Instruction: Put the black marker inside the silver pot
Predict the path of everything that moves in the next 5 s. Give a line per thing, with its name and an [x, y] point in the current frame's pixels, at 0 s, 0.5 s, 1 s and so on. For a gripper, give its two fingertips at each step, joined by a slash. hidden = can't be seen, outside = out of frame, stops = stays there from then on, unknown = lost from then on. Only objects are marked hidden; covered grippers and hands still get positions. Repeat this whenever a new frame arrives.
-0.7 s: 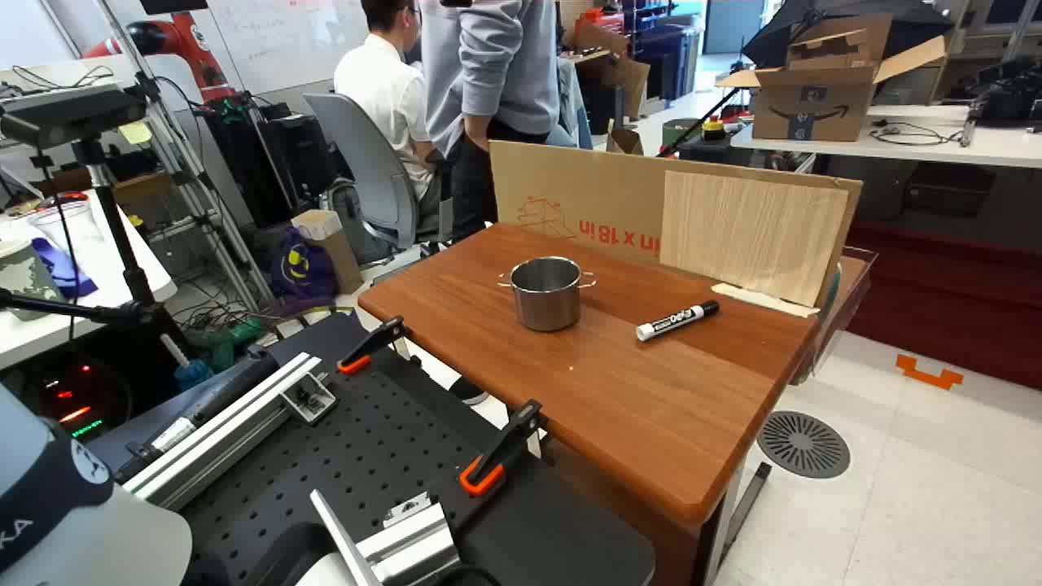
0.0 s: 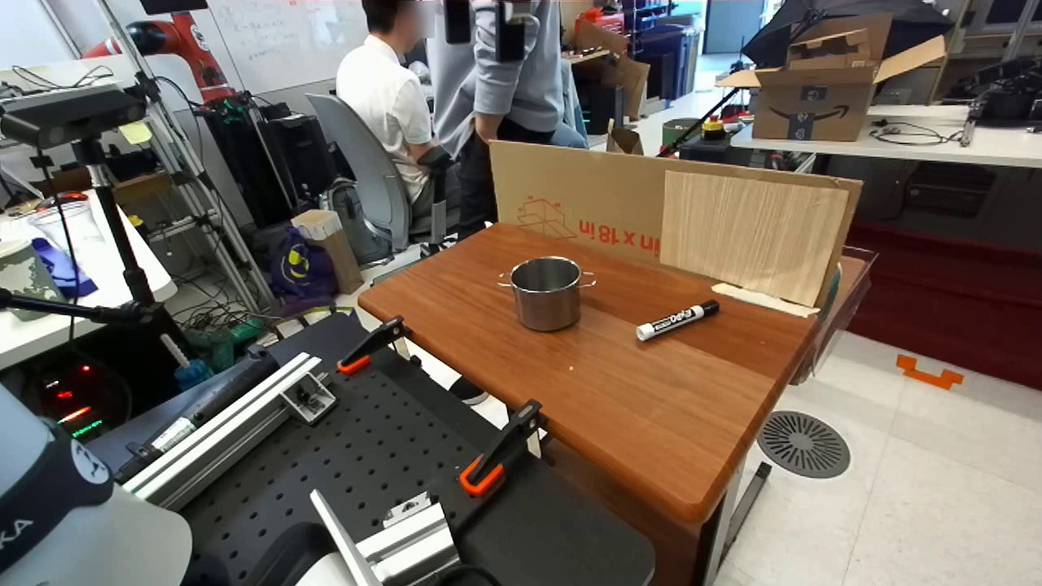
black and white marker: [677, 321] [677, 321] [677, 321] [677, 321] [677, 321] [677, 321] [676, 315] [673, 302] [668, 285] [659, 257] [650, 228]
gripper: [510, 59]/[461, 44] [604, 161]/[557, 136] [661, 230]/[615, 202] [695, 277]/[650, 243] [709, 303]/[666, 269] [716, 318]/[677, 284] [716, 322]/[688, 295] [707, 311]/[698, 303] [716, 279]/[708, 272] [710, 194]/[702, 189] [695, 193]/[687, 188]

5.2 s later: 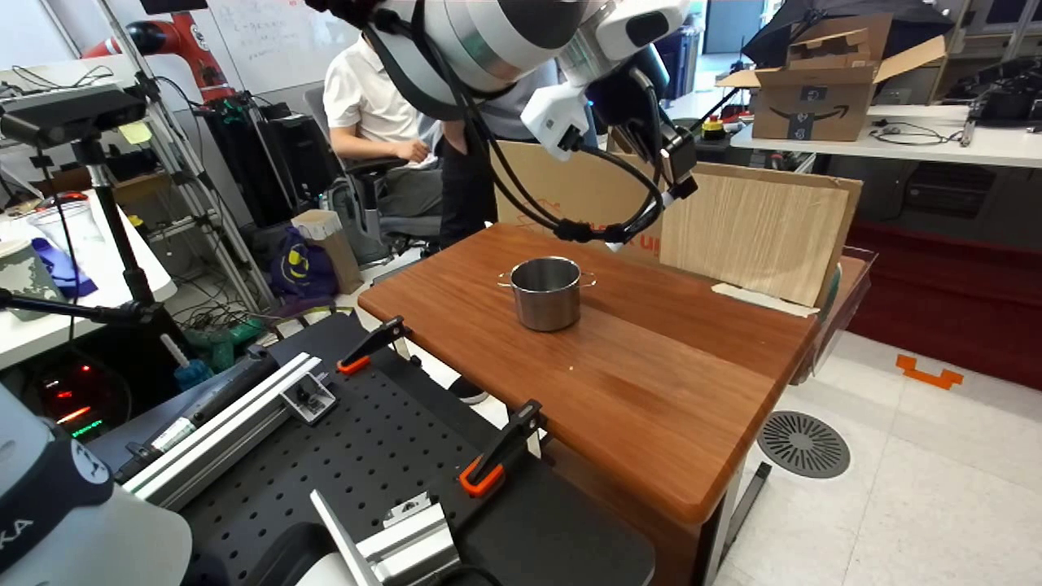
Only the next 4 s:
black and white marker: [646, 216] [613, 221] [584, 231] [567, 250] [562, 264] [556, 277] stops
gripper: [689, 192]/[681, 187] [651, 188]/[644, 184] [618, 205]/[611, 201] [604, 228]/[597, 224] [592, 241]/[585, 238] [592, 245]/[577, 241] [602, 239]/[569, 230] [606, 224]/[572, 216] [603, 197]/[565, 190]

